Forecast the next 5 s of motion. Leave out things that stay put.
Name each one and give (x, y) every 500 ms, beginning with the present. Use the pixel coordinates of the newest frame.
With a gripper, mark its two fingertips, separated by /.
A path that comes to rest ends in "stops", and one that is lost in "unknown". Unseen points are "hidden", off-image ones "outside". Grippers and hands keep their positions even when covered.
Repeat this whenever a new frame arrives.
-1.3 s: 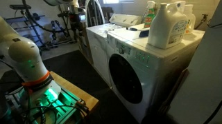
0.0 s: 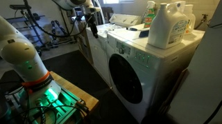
gripper: (97, 38)/(95, 36) (108, 44)/(105, 42) (112, 47)/(108, 44) (114, 46)/(109, 43) (117, 49)/(112, 46) (122, 50)/(116, 47) (123, 52)/(118, 49) (122, 52)/(119, 50) (122, 53)/(119, 50) (122, 54)/(119, 49) (122, 55)/(118, 48)

